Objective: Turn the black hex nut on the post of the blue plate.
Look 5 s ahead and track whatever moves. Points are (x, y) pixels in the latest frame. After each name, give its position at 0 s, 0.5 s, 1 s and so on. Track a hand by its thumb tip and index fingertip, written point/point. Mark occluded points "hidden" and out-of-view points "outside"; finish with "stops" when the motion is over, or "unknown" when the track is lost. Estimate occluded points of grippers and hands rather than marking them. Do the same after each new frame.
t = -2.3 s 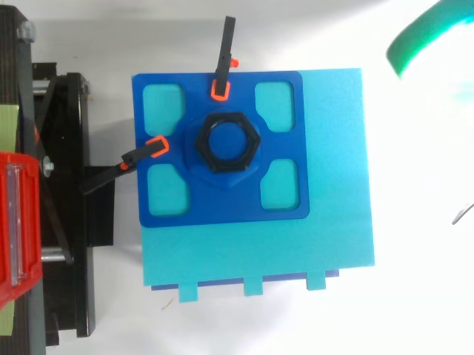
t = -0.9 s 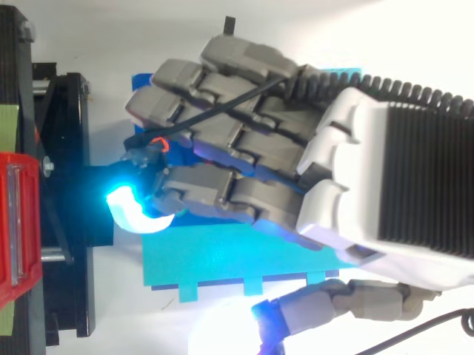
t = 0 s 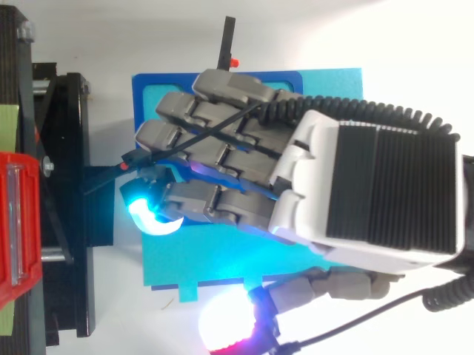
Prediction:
five-fingered robot hand: (218, 325)/(151, 220) (217, 304)/(156, 215) (225, 290)/(166, 209) (233, 272)/(171, 196) (240, 253)/(175, 182) (247, 235)/(179, 168) (255, 221)/(181, 156) (263, 206)/(184, 145) (273, 192)/(190, 132) (283, 179)/(199, 121) (275, 192)/(194, 131)

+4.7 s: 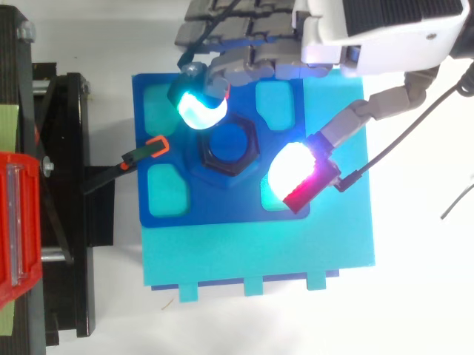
five-fingered robot hand: (286, 174)/(203, 117) (267, 204)/(188, 141) (248, 234)/(173, 165) (233, 260)/(160, 187) (224, 277)/(152, 203) (238, 267)/(162, 195) (253, 255)/(171, 187) (266, 239)/(179, 173) (278, 221)/(186, 157) (289, 202)/(191, 137) (299, 183)/(196, 118)

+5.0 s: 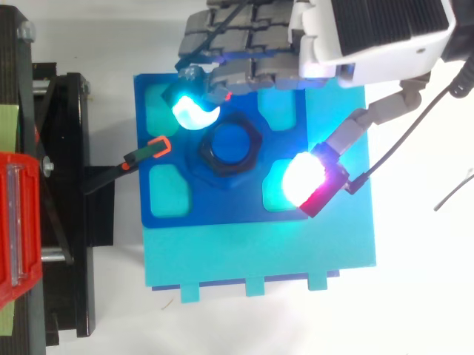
five-fingered robot hand: (299, 183)/(196, 118) (306, 172)/(209, 110) (313, 163)/(220, 102) (297, 180)/(209, 109) (255, 233)/(179, 155) (237, 259)/(166, 180) (238, 260)/(168, 184) (247, 245)/(174, 173) (256, 228)/(178, 159) (264, 212)/(181, 147) (272, 201)/(185, 140)

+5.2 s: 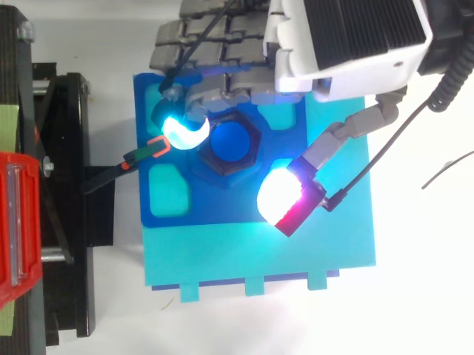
five-fingered robot hand: (275, 198)/(186, 138) (282, 191)/(189, 132) (290, 182)/(195, 124) (298, 170)/(202, 113) (301, 164)/(207, 109) (298, 165)/(204, 107) (277, 191)/(189, 124) (259, 232)/(177, 158) (251, 274)/(174, 198) (258, 261)/(181, 188) (265, 247)/(185, 179)

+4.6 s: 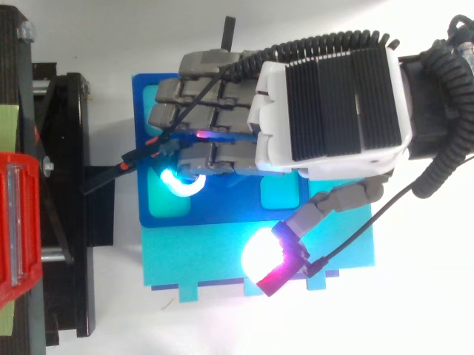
five-fingered robot hand: (258, 257)/(182, 185) (266, 244)/(185, 177) (273, 230)/(188, 169) (277, 215)/(187, 158) (286, 200)/(190, 145) (300, 184)/(198, 125) (310, 169)/(208, 112) (317, 165)/(221, 108) (303, 198)/(214, 137) (284, 241)/(202, 173) (265, 283)/(191, 209)

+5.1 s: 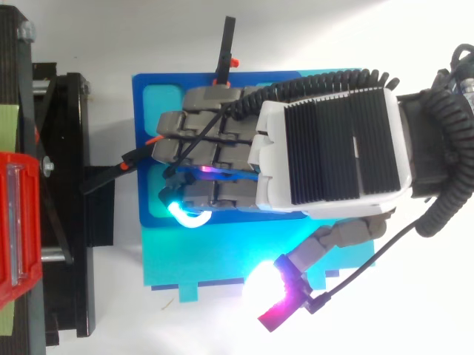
five-fingered robot hand: (261, 291)/(188, 216) (264, 288)/(184, 219) (268, 285)/(180, 222) (273, 285)/(180, 225) (278, 285)/(180, 229) (280, 263)/(183, 208) (283, 247)/(186, 193) (287, 233)/(189, 183) (292, 217)/(191, 169) (300, 196)/(193, 148) (309, 176)/(194, 128)

